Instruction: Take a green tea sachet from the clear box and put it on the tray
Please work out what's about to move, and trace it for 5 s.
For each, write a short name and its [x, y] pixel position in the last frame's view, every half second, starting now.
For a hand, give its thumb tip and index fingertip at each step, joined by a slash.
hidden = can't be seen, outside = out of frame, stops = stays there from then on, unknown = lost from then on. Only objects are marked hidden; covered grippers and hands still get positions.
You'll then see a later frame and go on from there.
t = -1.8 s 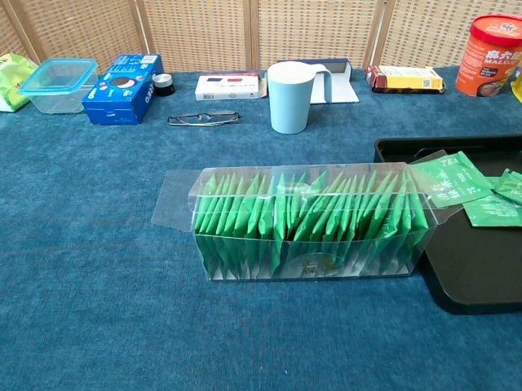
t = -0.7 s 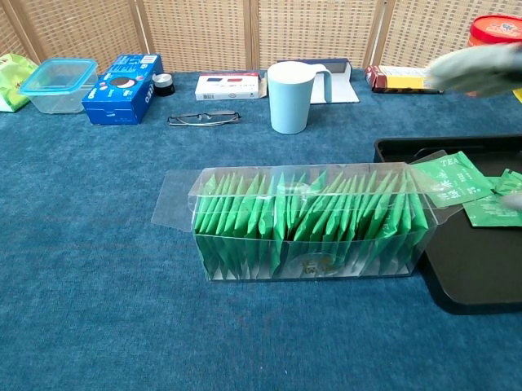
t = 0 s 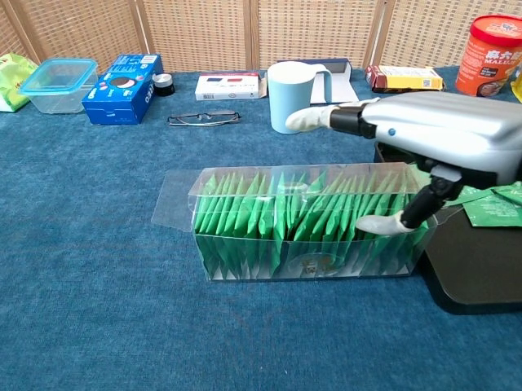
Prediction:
clear plastic tea box: [312, 222] [312, 220] [312, 209] [310, 201] [313, 197] [317, 201] stops
green tea sachet: [323, 222] [323, 222] [323, 222] [323, 222] [328, 227] [332, 231] stops
green tea sachet: [359, 220] [359, 220] [359, 220] [359, 220] [365, 225] [368, 228] stops
five-fingered robot hand: [357, 223]/[287, 124] [337, 202]/[276, 125] [341, 148]/[289, 85] [343, 112]/[299, 97] [335, 95]/[325, 121] [333, 95]/[329, 126] [336, 104]/[309, 104] [338, 111]/[299, 68] [327, 141]/[270, 77] [341, 180]/[285, 135] [368, 201]/[317, 173]

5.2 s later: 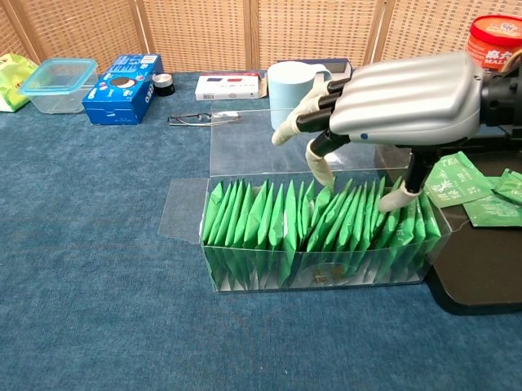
clear plastic tea box: [318, 204] [318, 204] [318, 211] [315, 217] [311, 217] [308, 214] [302, 209] stops
green tea sachet: [333, 232] [333, 232] [332, 231] [333, 232] [332, 228] [330, 219] [333, 197] [352, 145] [433, 84] [483, 41] [502, 134]
green tea sachet: [369, 229] [366, 228] [364, 227] [365, 229] [359, 228] [349, 224] [345, 208] [363, 183] [425, 105] [478, 80] [491, 168]
five-fingered robot hand: [380, 207]/[329, 184] [379, 213]/[333, 196] [373, 217]/[334, 200] [372, 225]/[343, 206] [363, 226]/[345, 206] [349, 221]/[343, 200] [350, 198]/[352, 178] [373, 158]/[394, 137] [476, 94]/[481, 67] outside [520, 102]/[495, 43]

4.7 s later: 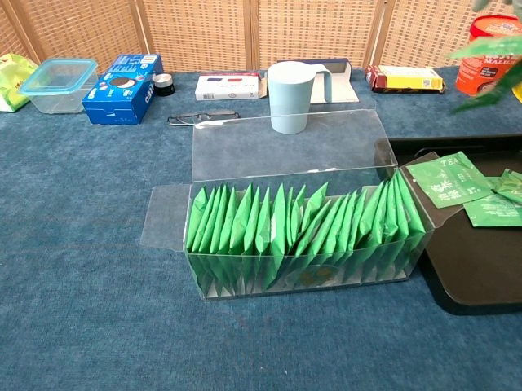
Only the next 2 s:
green tea sachet: [504, 47] [500, 210] stops
green tea sachet: [498, 88] [484, 239] stops
robot's right hand: [511, 27] outside outside outside outside

